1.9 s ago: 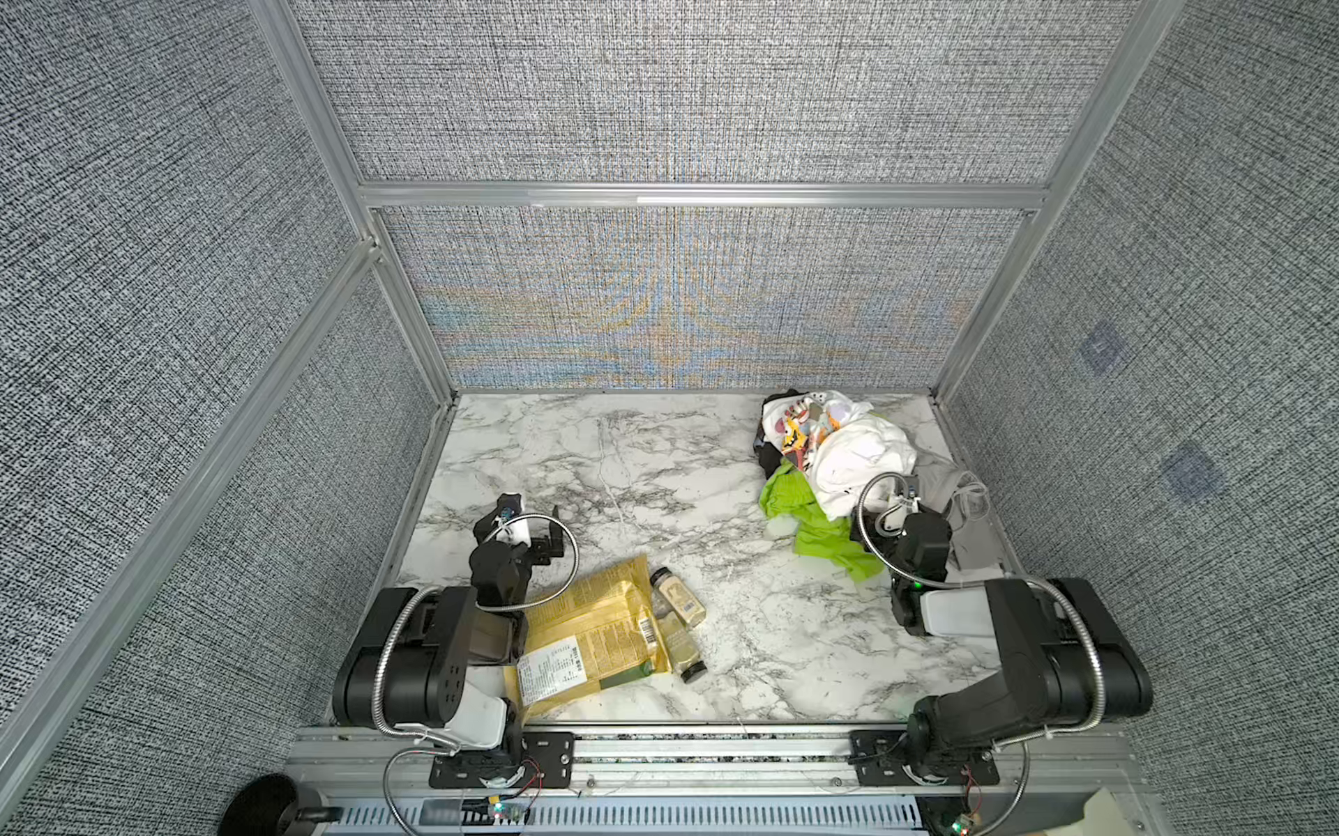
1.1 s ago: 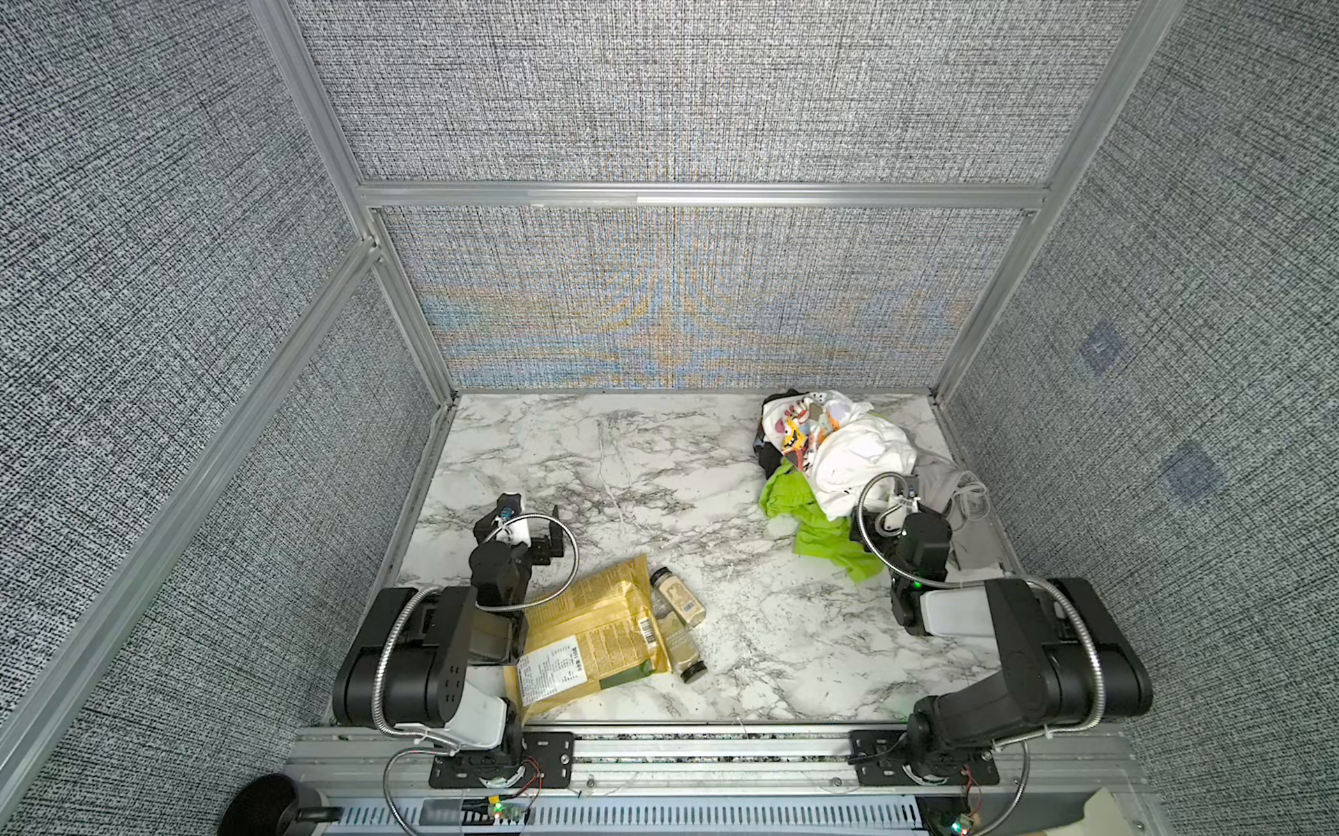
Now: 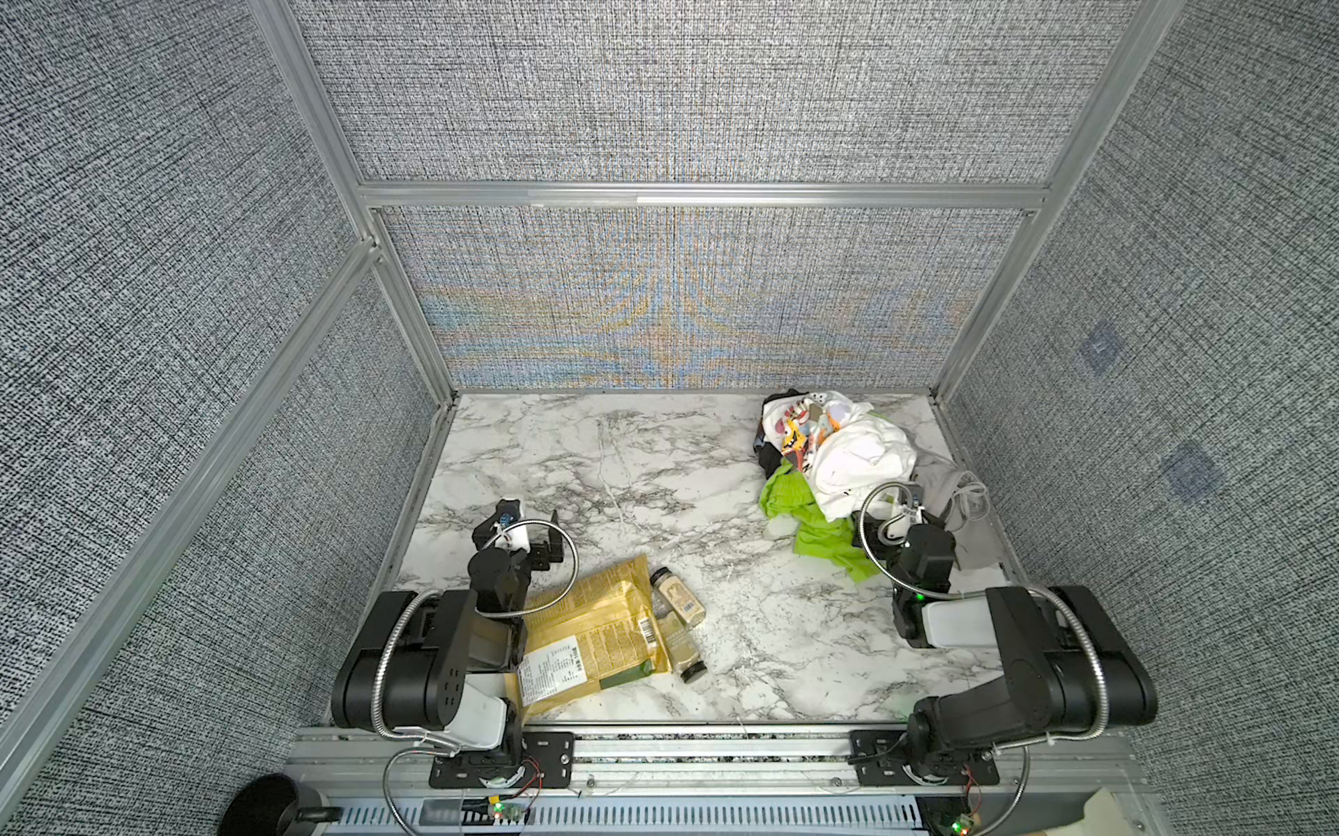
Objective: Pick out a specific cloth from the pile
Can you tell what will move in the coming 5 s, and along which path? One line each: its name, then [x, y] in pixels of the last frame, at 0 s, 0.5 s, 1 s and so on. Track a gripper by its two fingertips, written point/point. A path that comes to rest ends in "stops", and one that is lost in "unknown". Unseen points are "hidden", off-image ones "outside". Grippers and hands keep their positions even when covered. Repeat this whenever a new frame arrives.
grey cloth: [952, 516] [952, 516] [952, 516] [952, 516] [952, 516] [956, 516] [960, 512] [965, 491] [970, 469] [975, 447] [1016, 396]
robot's left gripper: [499, 510]/[551, 511] [499, 465]/[555, 466] [553, 391]/[605, 394] [646, 423]/[680, 442] [678, 451]/[709, 474] stops
robot's right gripper: [862, 507]/[916, 510] [868, 483]/[927, 489] [848, 452]/[907, 461] [861, 461]/[915, 477] [853, 504]/[896, 516] [919, 499]/[946, 517] [934, 479]/[962, 500] [959, 481]/[961, 482] [1010, 422]/[1013, 425] [1068, 348]/[1072, 351] [1143, 271]/[1147, 274]

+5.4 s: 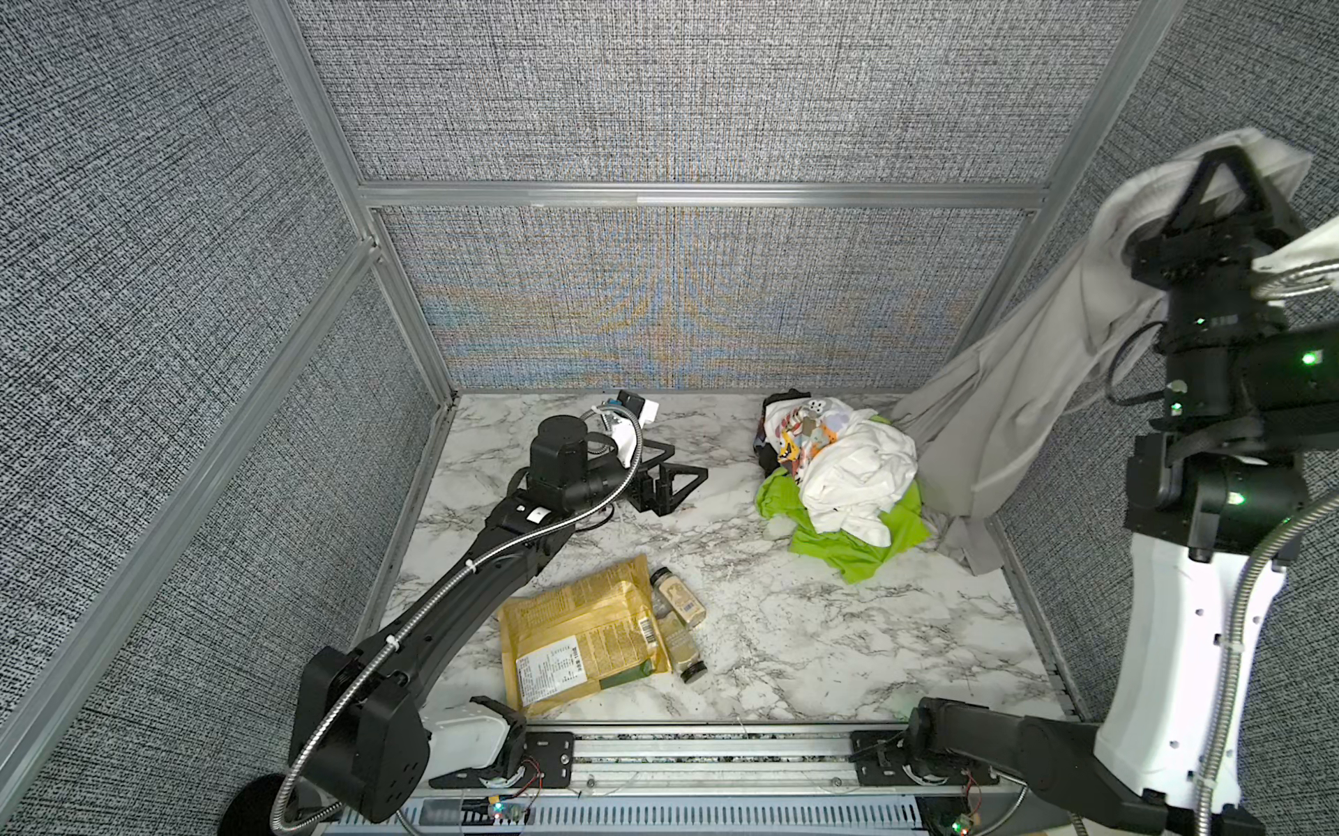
grey cloth: [1052, 351] [1093, 335] [1090, 316] [1051, 314] [1025, 329] [999, 364] [964, 430] [879, 480] [821, 460] [707, 407] [589, 352]
robot's left gripper: [676, 449]/[707, 472] [677, 449]/[707, 472] [693, 459]/[719, 488] [788, 446]/[811, 494] [877, 461]/[890, 517] [904, 478]/[910, 510] [861, 449]/[862, 451] [835, 393]/[836, 395] [801, 333]/[803, 335] [676, 222]/[678, 223] [531, 195]/[534, 195]
robot's right gripper: [1228, 145]/[1232, 148] outside outside [1251, 79]/[1251, 78] [1231, 101]/[1229, 100] [1167, 161]/[1164, 160] [1128, 290]/[1129, 290] [966, 464]/[985, 480] [930, 479]/[974, 510] [872, 496]/[903, 508] [814, 518]/[842, 513]

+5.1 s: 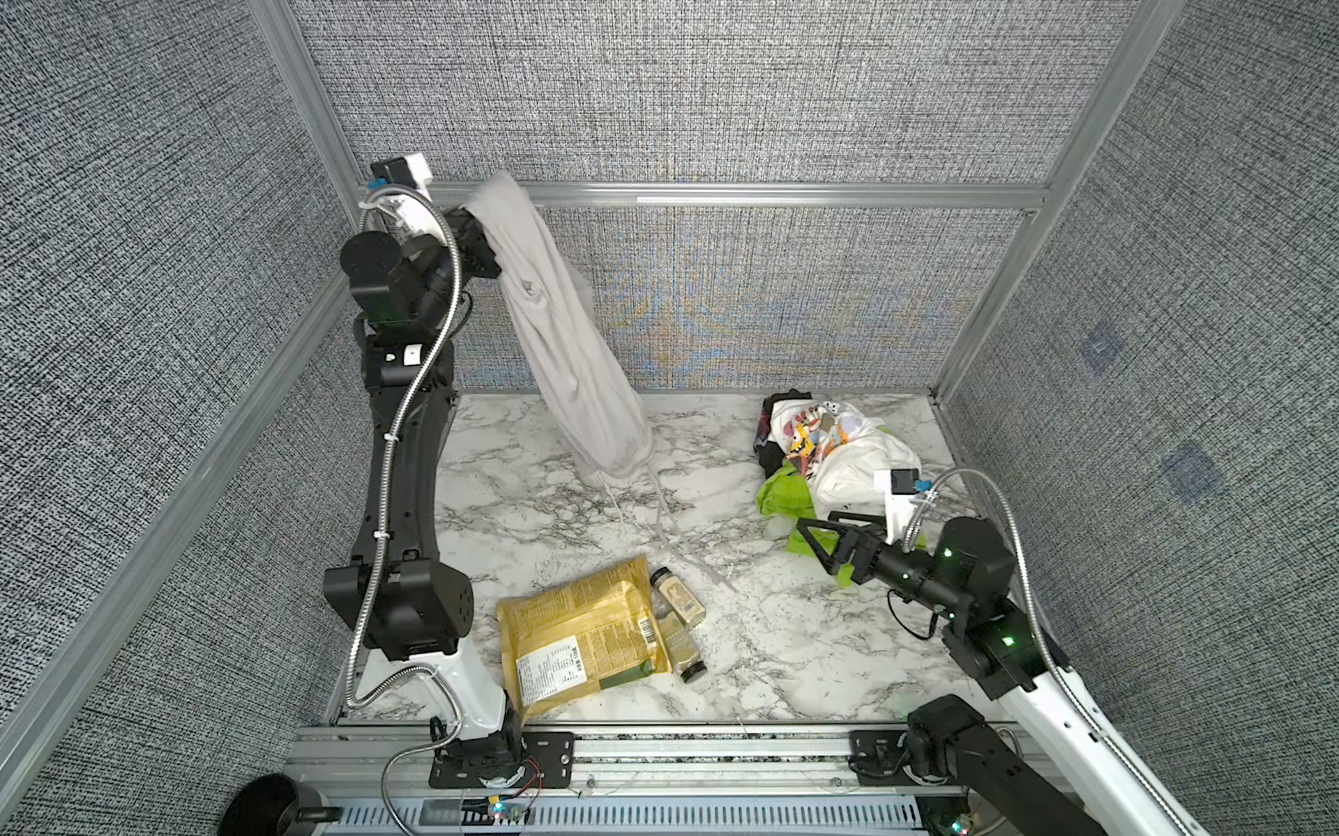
grey cloth: [565, 341] [501, 329] [527, 349] [553, 403] [567, 447] [572, 471] stops
robot's left gripper: [501, 195]/[504, 195] [446, 180]/[448, 180] [468, 220]/[470, 220] [545, 292]/[547, 292] [556, 393]/[558, 393] [532, 430]/[534, 429] [508, 459]/[555, 449] [511, 452]/[562, 442] [541, 450]/[580, 440] [545, 467]/[578, 458] [549, 460]/[582, 450]
robot's right gripper: [798, 522]/[828, 515] [753, 528]/[791, 518] [744, 527]/[784, 517] [740, 529]/[780, 518] [739, 529]/[780, 517] [743, 532]/[784, 520] [740, 535]/[783, 524] [736, 535]/[778, 524] [744, 534]/[787, 523] stops

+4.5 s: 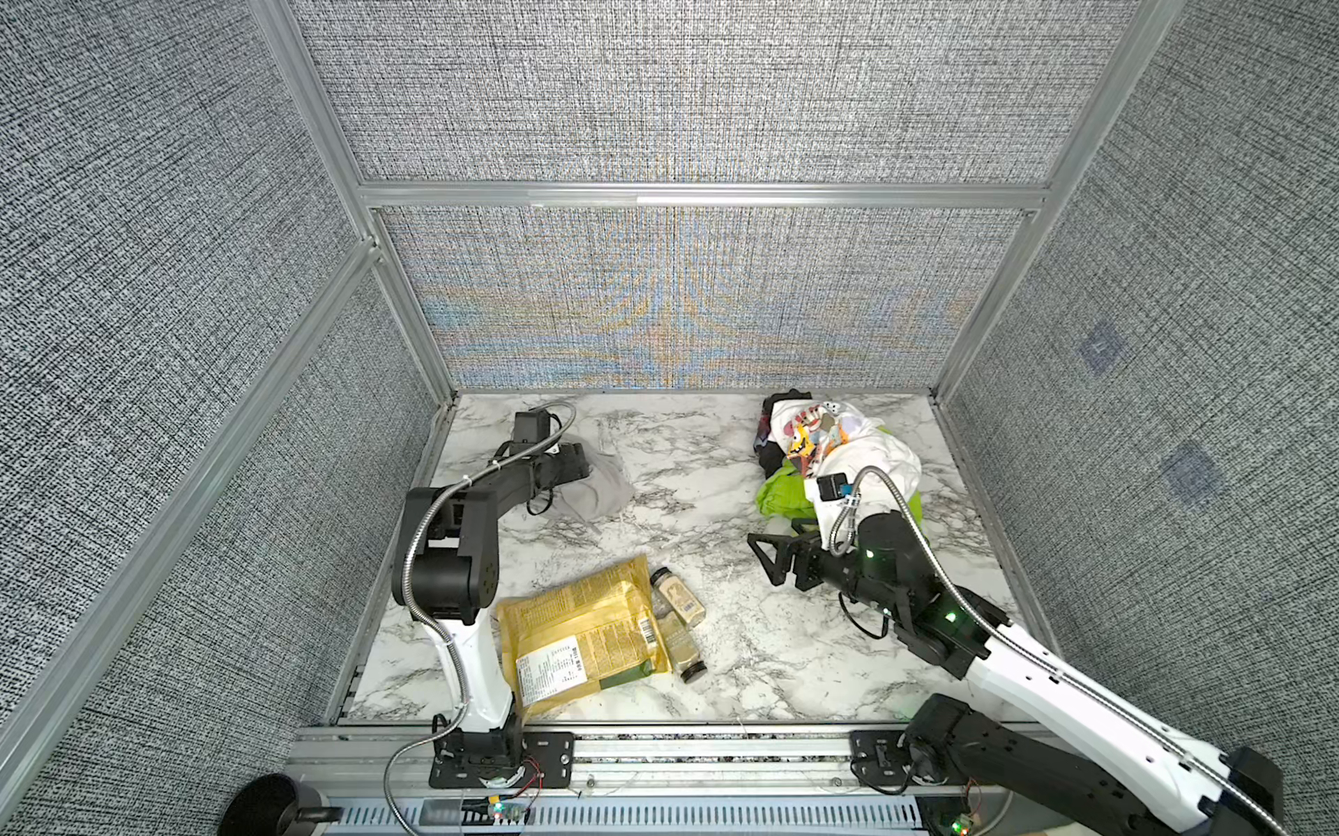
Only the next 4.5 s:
robot's left gripper: [546, 466]/[578, 457] [549, 460]/[582, 450] [543, 459]/[580, 447] [543, 471]/[583, 460] [503, 488]/[553, 476] [483, 515]/[536, 505] [493, 516]/[546, 512] stops
robot's right gripper: [749, 537]/[791, 522] [753, 539]/[793, 522] [754, 537]/[795, 517] [760, 536]/[804, 518] [786, 527]/[838, 514] [816, 524]/[874, 517] [856, 509]/[916, 514] [881, 513]/[938, 523] [866, 505]/[921, 510] [858, 501]/[911, 502]

